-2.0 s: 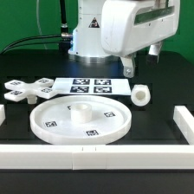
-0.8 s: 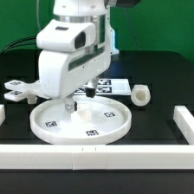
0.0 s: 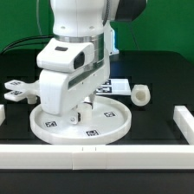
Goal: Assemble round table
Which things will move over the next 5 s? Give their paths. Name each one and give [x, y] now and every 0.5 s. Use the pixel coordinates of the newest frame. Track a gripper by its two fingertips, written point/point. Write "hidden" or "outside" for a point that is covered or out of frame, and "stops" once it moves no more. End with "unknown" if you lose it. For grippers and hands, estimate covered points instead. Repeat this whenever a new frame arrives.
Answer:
white round tabletop: [81, 119] [88, 121] [107, 124] [124, 127] [129, 127] stops
gripper: [74, 122]/[86, 111] [75, 121]/[85, 112] [97, 127]/[104, 117] [120, 130]/[125, 119] [124, 131]/[131, 118] [121, 129]/[130, 112] [117, 97]/[132, 87] [122, 97]/[139, 89] [121, 92]/[150, 88] [120, 94]/[152, 92] [130, 92]/[161, 92]

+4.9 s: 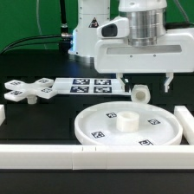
white cylindrical table leg: [141, 95] [141, 95] [141, 95] [141, 95] hidden hidden hidden [142, 76] [141, 77] [140, 78] [138, 80]
gripper: [128, 92]/[160, 92] [128, 90]/[159, 91] [123, 88]/[153, 90] [121, 93]/[151, 96] [125, 97]/[154, 99] [130, 98]/[152, 100] [132, 96]/[151, 97] [132, 80]/[151, 78] [129, 81]/[150, 79] [130, 78]/[152, 76] [126, 73]/[150, 70]

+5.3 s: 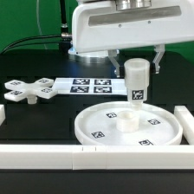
white cylindrical table leg: [137, 83] [132, 87] [129, 92] [129, 96] [126, 97] [123, 98] [123, 98] [123, 98] [123, 98] [124, 98] [125, 98]
gripper: [125, 76]/[149, 74] [122, 79]/[146, 77] [116, 84]/[140, 81] [118, 89]/[141, 87] [114, 89]/[144, 87] [108, 83]/[145, 80] [100, 79]/[139, 75] [102, 82]/[140, 76] [107, 91]/[144, 82] [111, 93]/[136, 86] [112, 93]/[135, 87]

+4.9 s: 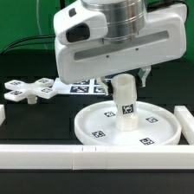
white cylindrical table leg: [125, 98] [126, 98] [127, 97] [129, 98] [132, 98] [132, 99] [130, 99] stops
gripper: [112, 93]/[135, 87] [113, 88]/[136, 88] [115, 85]/[134, 90] [120, 83]/[132, 91] [131, 82]/[133, 92] [136, 84]/[130, 93] [133, 81]/[135, 95] [122, 82]/[144, 92] [117, 86]/[150, 89] [111, 92]/[147, 88] [109, 94]/[142, 86]

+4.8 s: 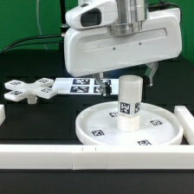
gripper: [109, 93]/[143, 87] [113, 98]/[138, 87] [125, 99]/[139, 87] [134, 103]/[136, 89] [135, 103]/[129, 90] [133, 101]/[130, 92] [129, 101]/[135, 93] [124, 100]/[139, 94] [120, 98]/[141, 95] [117, 97]/[140, 98] [119, 96]/[139, 99]

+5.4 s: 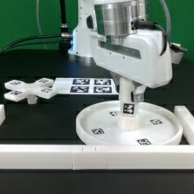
gripper: [123, 95]/[136, 101] [128, 94]/[133, 101] [132, 94]/[126, 102] [136, 92]/[128, 103] [129, 92]/[137, 103] [124, 90]/[151, 97] [118, 94]/[153, 95] [116, 96]/[152, 91] [117, 99]/[148, 89] [121, 102]/[140, 89] [130, 105]/[132, 91]

